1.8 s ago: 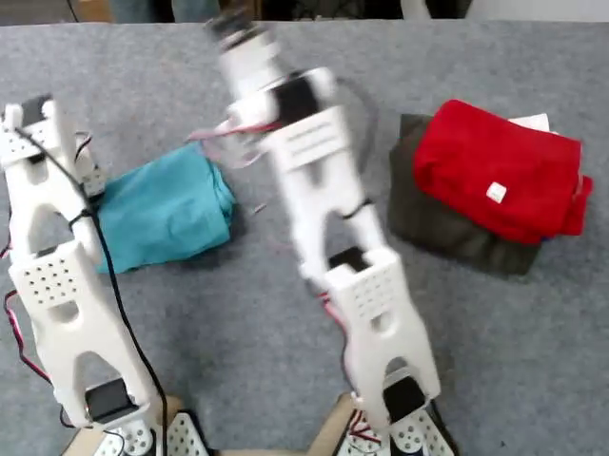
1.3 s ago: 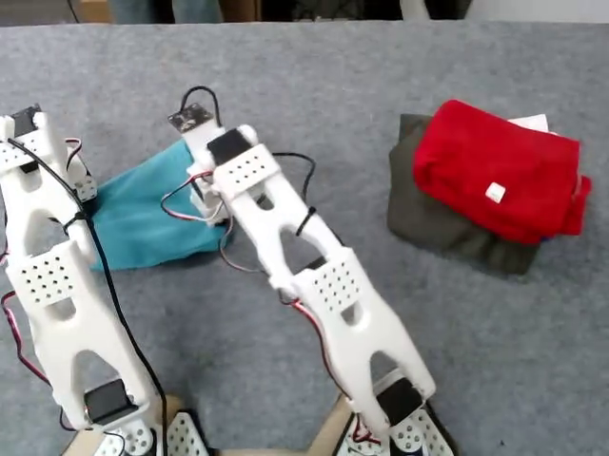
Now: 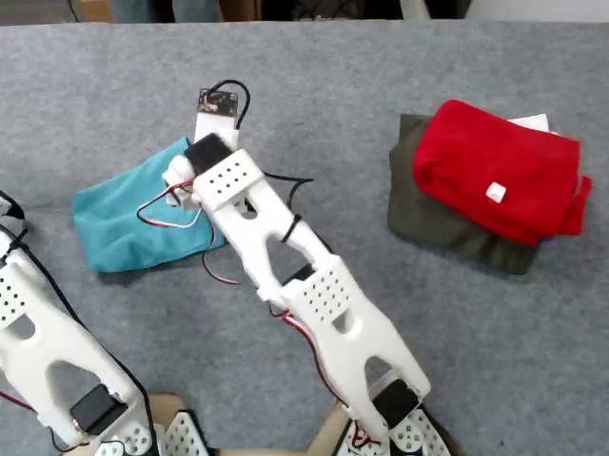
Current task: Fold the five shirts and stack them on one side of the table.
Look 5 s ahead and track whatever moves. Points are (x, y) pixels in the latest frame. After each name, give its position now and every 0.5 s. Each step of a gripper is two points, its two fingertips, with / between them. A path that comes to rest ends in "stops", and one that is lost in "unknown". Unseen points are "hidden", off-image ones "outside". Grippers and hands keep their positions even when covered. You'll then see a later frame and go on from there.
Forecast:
turquoise folded shirt: (152, 208) (151, 207) (153, 202) (195, 176) (316, 122) (413, 118) (494, 152) (499, 158) stops
left gripper: (11, 237)/(21, 233) (11, 237)/(21, 233) (11, 237)/(21, 233) (12, 237)/(21, 233) (13, 237)/(22, 232) (13, 237)/(23, 232) (13, 237)/(23, 232) (15, 236)/(25, 231) (19, 228)/(28, 224) (39, 238)/(49, 234) (87, 285)/(97, 284)
right gripper: (197, 197)/(216, 206) (188, 200)/(200, 205) (199, 189)/(209, 194) (238, 160)/(249, 164) (340, 105)/(351, 108) (449, 105)/(460, 108) (553, 146)/(562, 151) (559, 147)/(572, 154) (552, 160)/(570, 169) (511, 204)/(527, 209) (444, 262)/(458, 265)

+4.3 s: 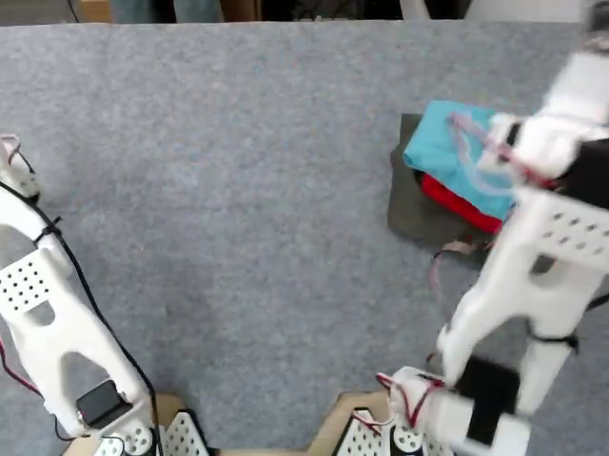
left gripper: (20, 219)/(29, 215) (68, 266)/(78, 264) (116, 313)/(126, 313) (121, 328)/(132, 328) (116, 335)/(127, 335) stops
right gripper: (538, 180)/(555, 187) (471, 239)/(486, 242) (404, 297)/(416, 298) (390, 316)/(402, 316) (390, 324)/(402, 324) stops

